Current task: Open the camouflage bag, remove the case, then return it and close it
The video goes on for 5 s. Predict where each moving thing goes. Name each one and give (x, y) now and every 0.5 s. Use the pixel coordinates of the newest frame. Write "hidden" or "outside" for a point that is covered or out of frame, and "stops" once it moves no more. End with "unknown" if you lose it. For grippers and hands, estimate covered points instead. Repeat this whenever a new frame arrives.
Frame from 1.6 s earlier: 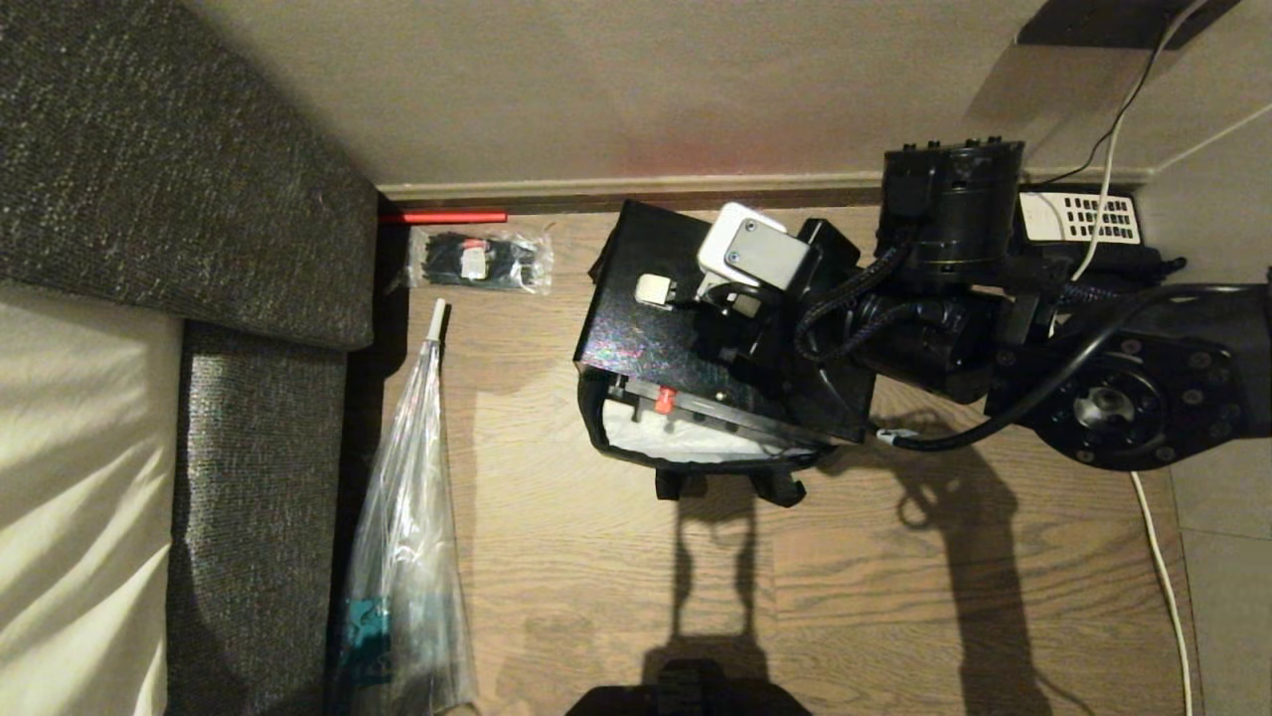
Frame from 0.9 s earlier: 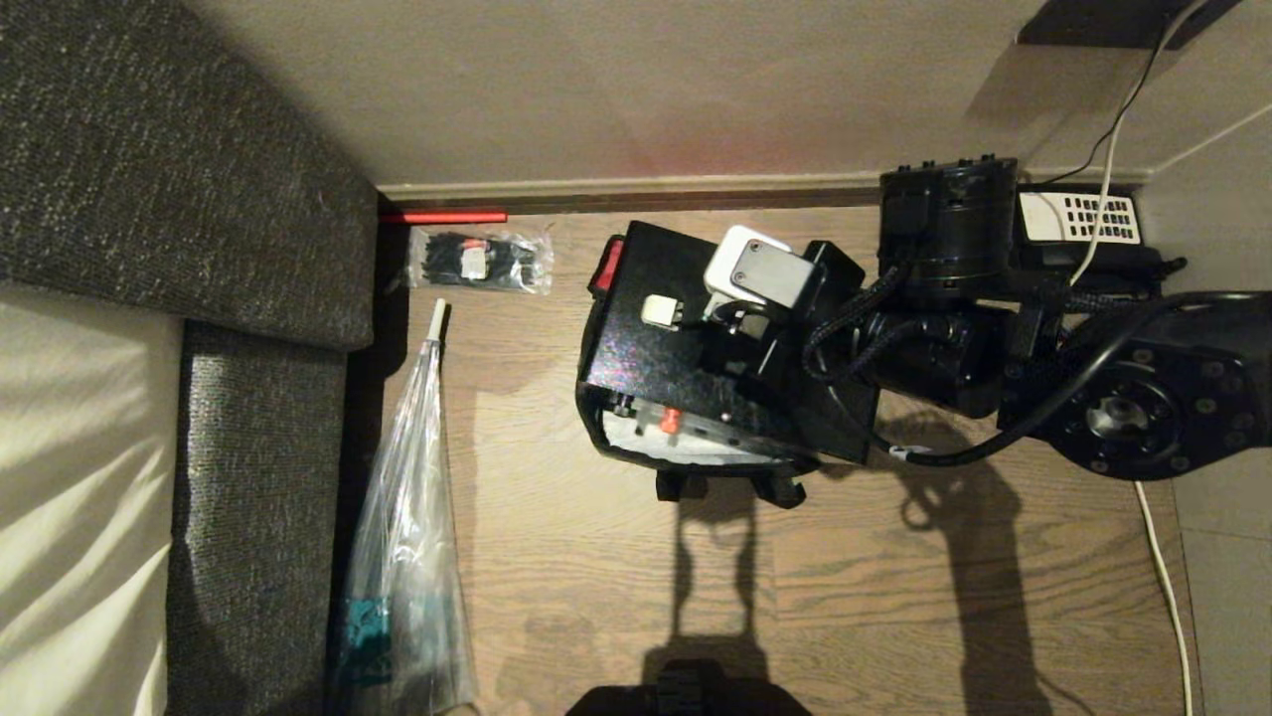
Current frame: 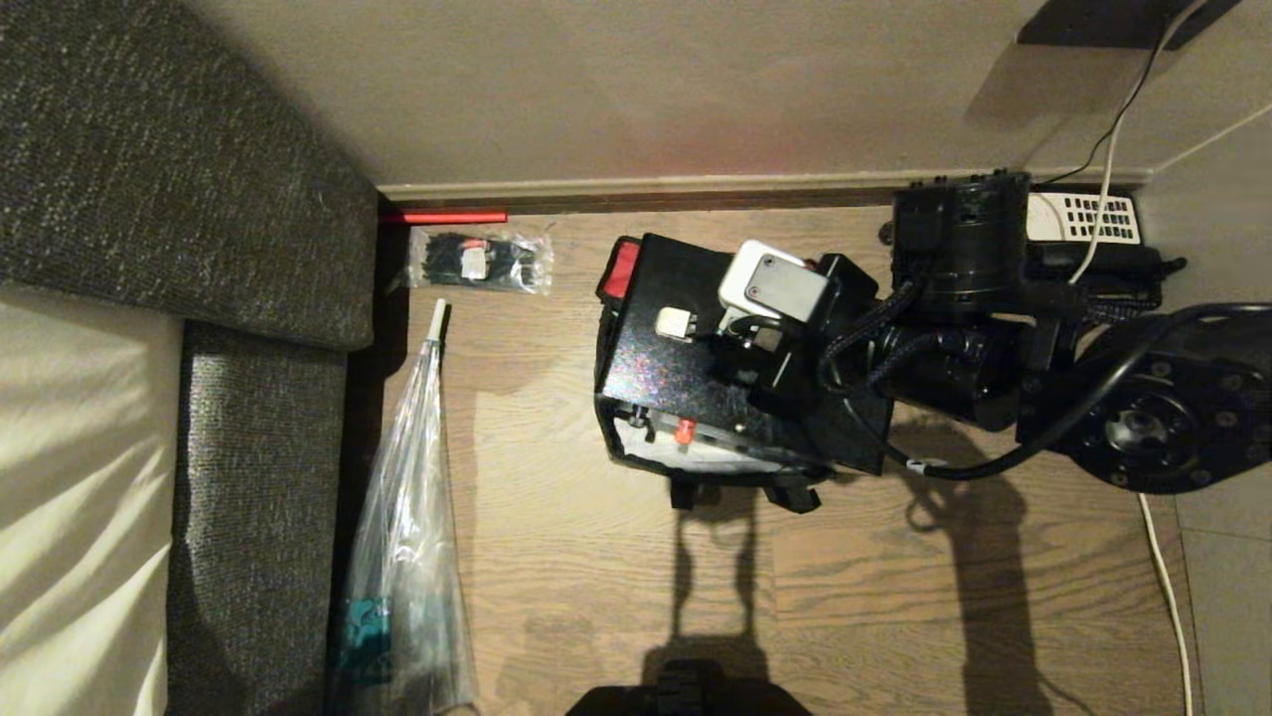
black glittery case: (751, 366) (746, 372) (741, 376) (738, 378) (735, 381) (735, 387) (732, 394) (731, 400) stops
robot's right gripper: (752, 320) (744, 326) (742, 338) (736, 341) (741, 345) (740, 356) (736, 370) (735, 377) (735, 386) (749, 413) (791, 406)

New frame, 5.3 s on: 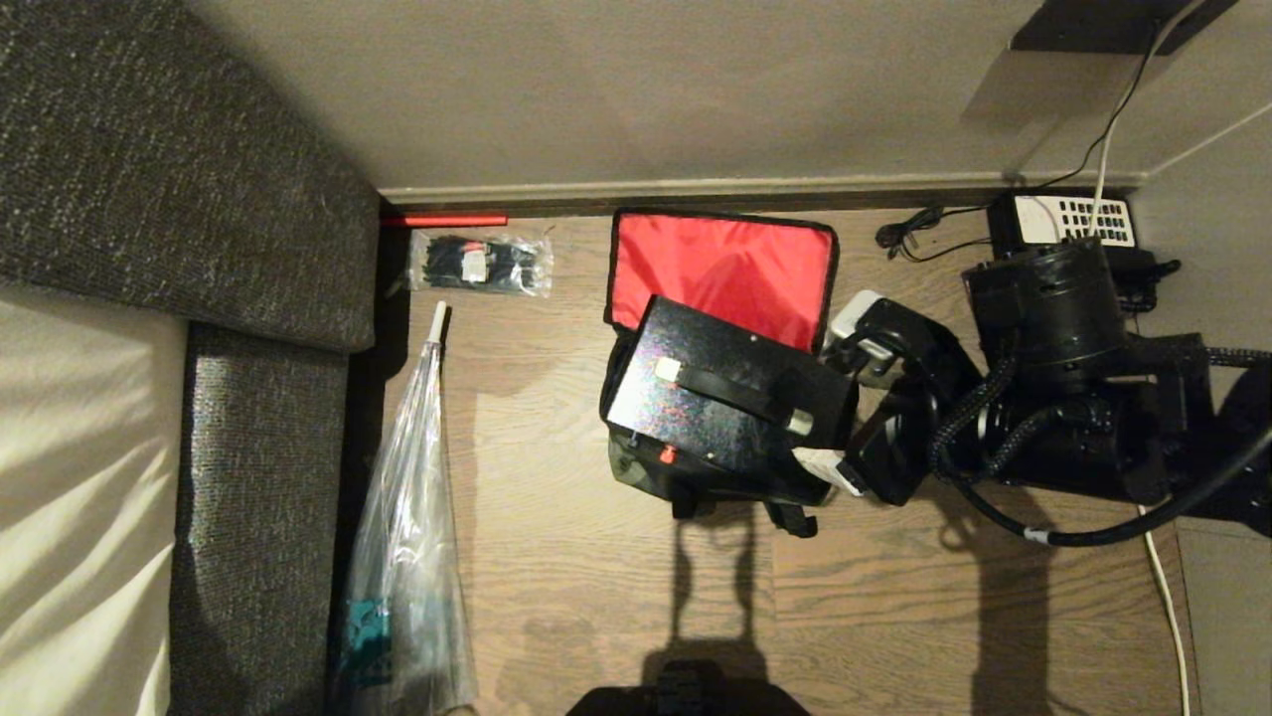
robot's right gripper: (845, 425) (935, 523) (909, 485) (888, 473) (888, 479) (870, 456) stops

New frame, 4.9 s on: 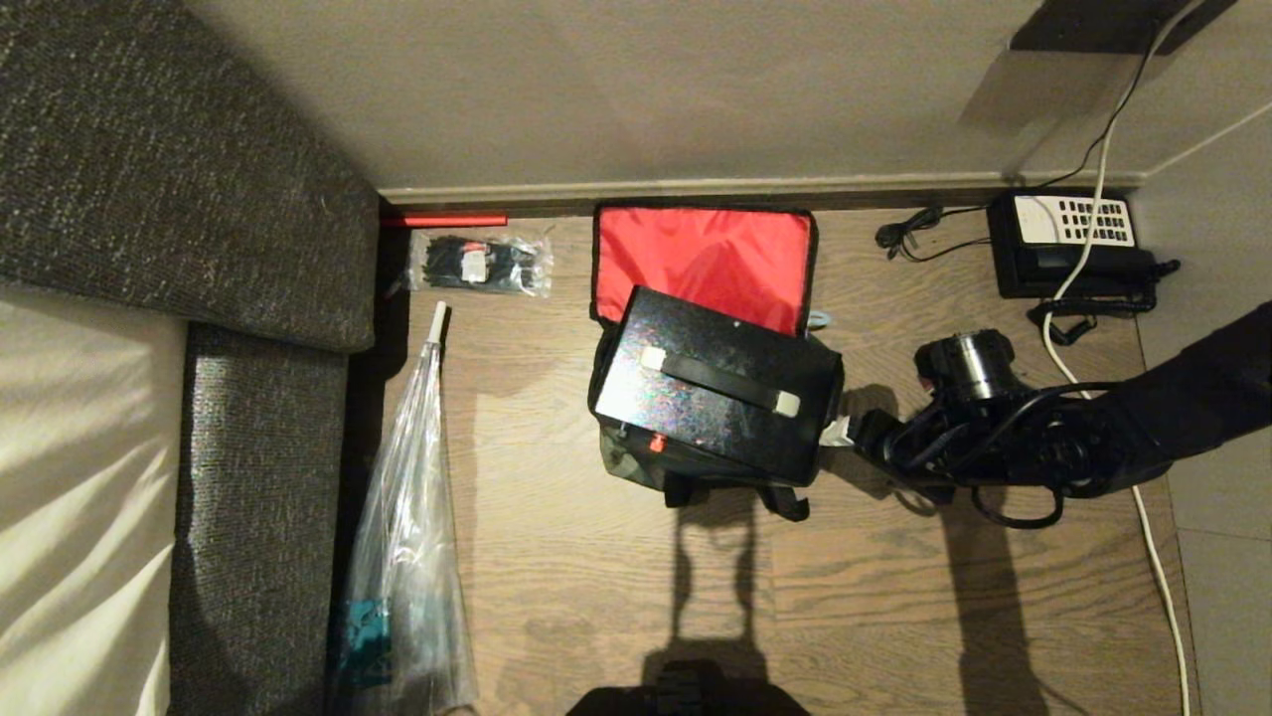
robot's right gripper: (865, 463) (860, 461) (854, 462) (854, 460) (863, 439) (885, 419) (888, 423) (868, 431) (852, 410) (855, 400) (863, 432)

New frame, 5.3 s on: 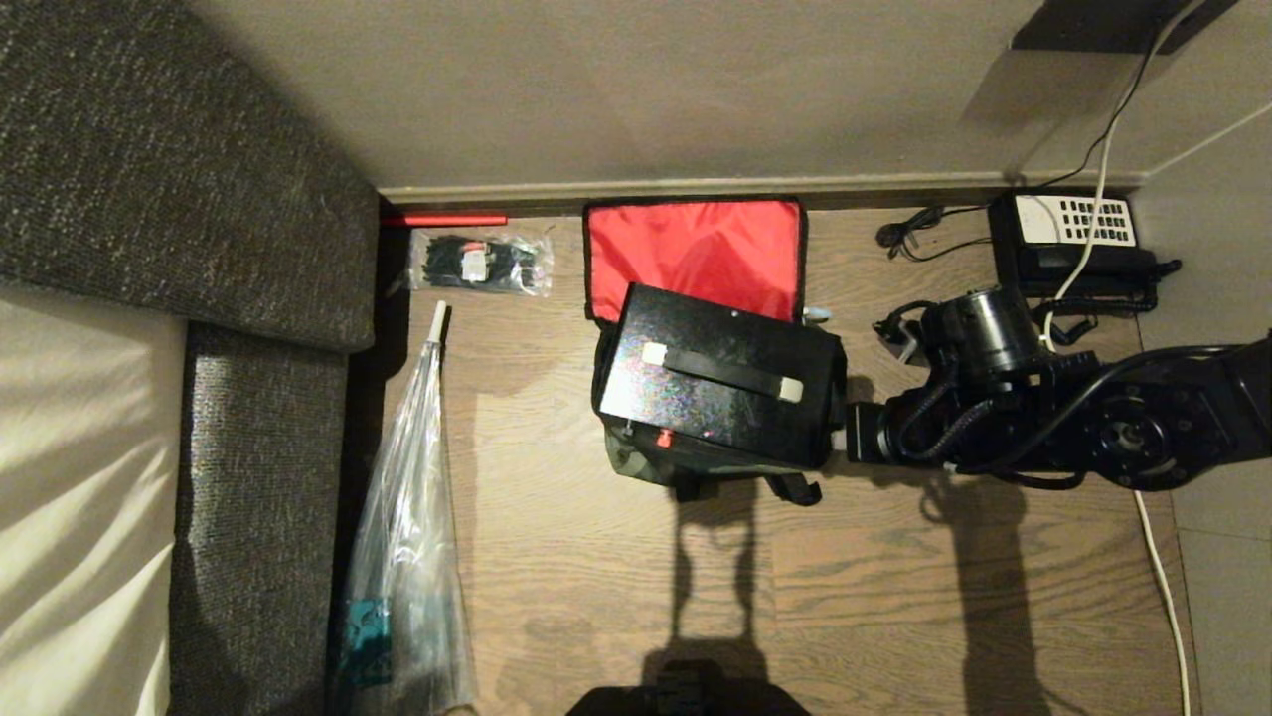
robot's right gripper: (850, 446) (862, 460) (873, 442) (870, 439) (862, 442) (849, 427) (851, 428) (858, 411) stops

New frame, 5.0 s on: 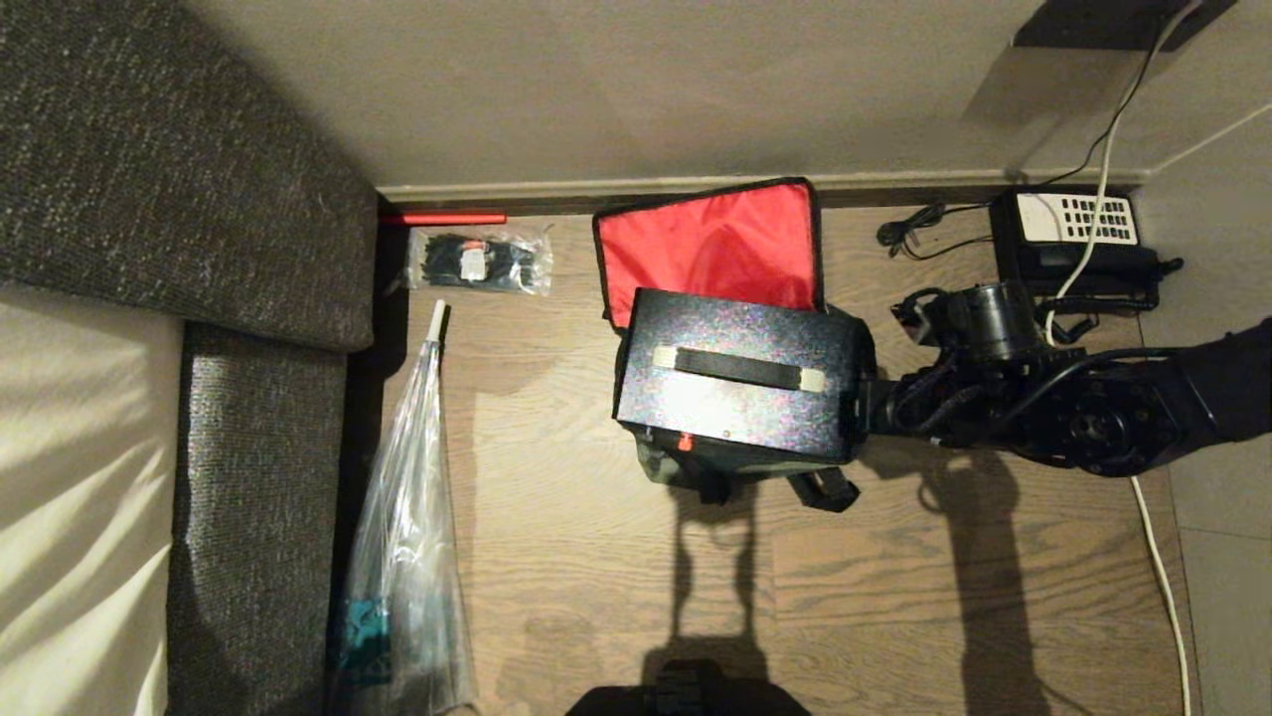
black glittery case: (737, 382) (744, 382) (745, 382) (745, 382) (745, 382) (745, 382) (745, 382) (745, 382) (745, 382) (785, 376) (834, 381)
camouflage bag with red lining: (731, 342) (730, 344) (729, 344) (729, 344) (729, 344) (729, 344) (729, 344) (729, 344) (729, 344) (765, 340) (804, 345)
robot's right gripper: (868, 412) (876, 434) (809, 388) (674, 367) (606, 405) (584, 381) (591, 377) (603, 398) (624, 406) (679, 393) (772, 430)

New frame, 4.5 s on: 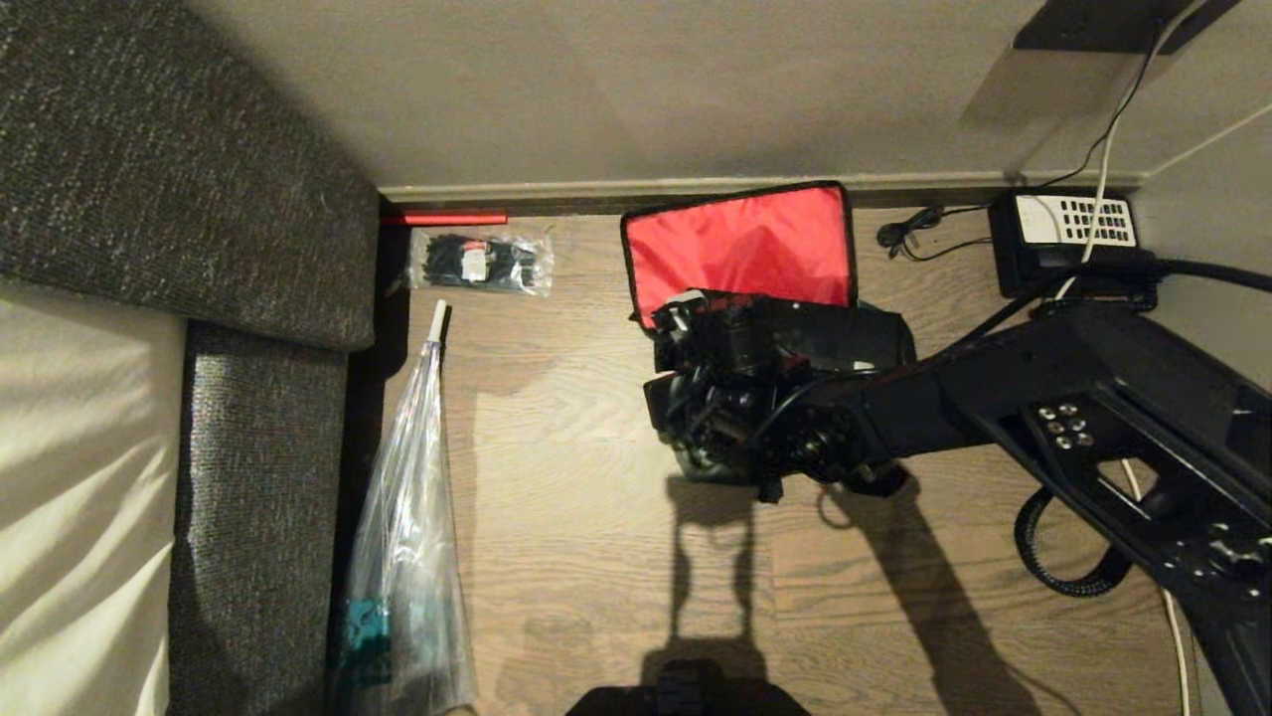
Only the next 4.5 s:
black glittery case: (787, 376) (838, 382) (888, 387) (908, 390) (908, 390) (923, 386) (945, 381) (962, 377) (979, 373) (986, 372)
camouflage bag with red lining: (767, 340) (807, 345) (847, 350) (863, 352) (863, 352) (877, 348) (899, 342) (914, 339) (930, 337) (936, 336)
robot's right gripper: (684, 393) (782, 435) (932, 451) (892, 457) (821, 458) (812, 433) (875, 412) (914, 413) (845, 420) (836, 399)

